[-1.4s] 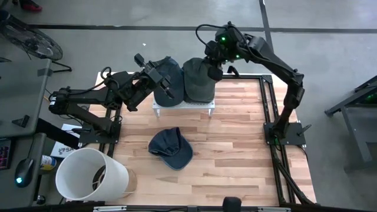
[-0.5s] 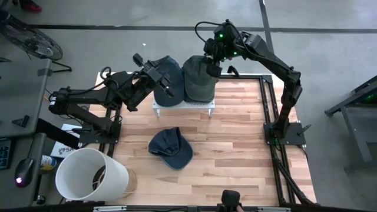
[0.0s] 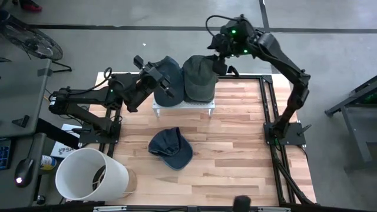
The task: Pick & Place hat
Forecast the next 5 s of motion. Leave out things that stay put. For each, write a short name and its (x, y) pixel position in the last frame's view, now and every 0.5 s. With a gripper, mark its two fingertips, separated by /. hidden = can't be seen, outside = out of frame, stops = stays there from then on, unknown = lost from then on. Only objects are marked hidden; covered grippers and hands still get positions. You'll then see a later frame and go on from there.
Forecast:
navy blue baseball cap: (171, 148) (171, 148) (171, 148) (171, 148) (171, 148) (171, 148) (173, 148) (189, 153) (197, 144) stops
robot's left gripper: (169, 58)/(175, 64) (174, 93)/(178, 99) (162, 136)/(164, 141) (154, 146)/(156, 156) (149, 144)/(150, 155) (155, 147)/(157, 156) (156, 158)/(157, 158) (178, 160)/(178, 161) (185, 125)/(185, 126) (187, 132)/(187, 132) (187, 132)/(187, 132)
robot's right gripper: (205, 58)/(207, 50) (226, 50)/(229, 41) (234, 58)/(236, 49) (238, 74)/(239, 65) (240, 87)/(241, 79) (239, 95)/(240, 86) (239, 97)/(240, 88) (239, 100)/(240, 91) (249, 95)/(249, 86) (239, 102)/(237, 92) (229, 111)/(224, 101)

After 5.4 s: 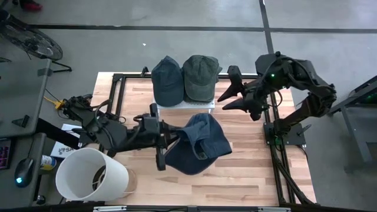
navy blue baseball cap: (199, 144) (198, 130) (188, 110) (187, 107) (187, 104) (186, 94) (199, 84) (206, 82) (203, 83) (196, 85) (195, 81)
robot's left gripper: (189, 130)/(189, 130) (186, 117)/(186, 117) (177, 101)/(177, 101) (175, 99)/(175, 99) (174, 94)/(174, 94) (170, 80)/(170, 80) (187, 67)/(187, 67) (189, 64)/(189, 64) (191, 68)/(192, 68) (192, 70)/(192, 70) (190, 68)/(193, 72)
robot's right gripper: (223, 109)/(218, 103) (219, 111)/(215, 104) (227, 97)/(226, 89) (221, 102)/(220, 95) (209, 122)/(209, 115) (206, 136)/(205, 127) (199, 123)/(199, 118) (201, 112)/(202, 108) (201, 108)/(204, 104) (203, 107)/(203, 107) (205, 106)/(205, 106)

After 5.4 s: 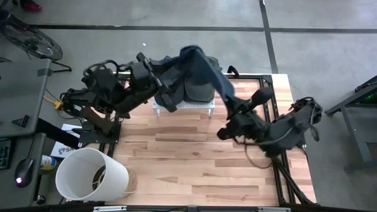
navy blue baseball cap: (201, 71) (220, 59) (232, 62) (233, 69) (230, 75) (229, 74) (229, 74) (228, 76) (217, 79) (186, 87) (176, 86)
robot's left gripper: (180, 58)/(188, 69) (180, 62)/(187, 76) (184, 67)/(190, 81) (189, 71)/(193, 87) (192, 76)/(195, 93) (193, 80)/(194, 97) (193, 85)/(194, 93) (194, 88)/(194, 90) (190, 82)/(190, 84) (175, 75)/(176, 76) (168, 72)/(169, 73)
robot's right gripper: (222, 93)/(222, 93) (245, 87)/(245, 87) (260, 91)/(260, 91) (261, 97)/(261, 97) (259, 102)/(259, 101) (259, 99)/(259, 99) (260, 98)/(260, 97) (259, 98)/(260, 97) (260, 94)/(268, 84) (260, 94)/(268, 83) (260, 80)/(268, 70)

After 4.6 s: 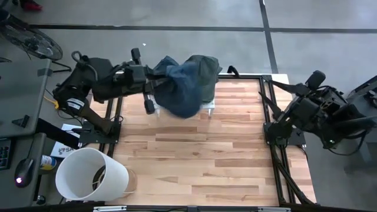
navy blue baseball cap: (178, 89) (175, 86) (172, 82) (170, 81) (165, 78) stops
robot's left gripper: (173, 74)/(174, 76) (168, 70)/(169, 72) (168, 70)/(168, 71) (164, 66)/(164, 67) (160, 62)/(160, 63) (164, 65)/(164, 65) (165, 65)/(165, 66) (171, 60)/(171, 60) (175, 61)/(175, 62) (171, 53)/(174, 61) (158, 44)/(166, 54)
robot's right gripper: (259, 92)/(267, 81) (261, 78)/(269, 69) (261, 75)/(268, 65) (261, 72)/(268, 62) (265, 68)/(271, 59) (268, 65)/(274, 56) (271, 64)/(277, 55) (273, 63)/(279, 54) (276, 62)/(282, 53) (277, 61)/(283, 52) (279, 65)/(284, 55)

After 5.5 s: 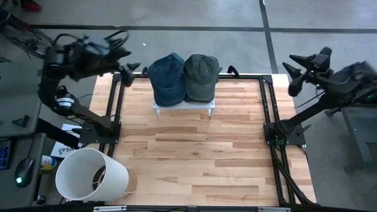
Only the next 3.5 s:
robot's left gripper: (133, 52)/(142, 63) (119, 70)/(127, 80) (130, 96)/(134, 104) (138, 107)/(139, 115) (139, 105)/(141, 113) (144, 108)/(146, 115) (147, 110)/(149, 118) (147, 111)/(149, 118)
robot's right gripper: (280, 65)/(287, 58) (251, 89)/(257, 85) (229, 110)/(232, 105) (226, 113)/(227, 109) (231, 114)/(231, 110) stops

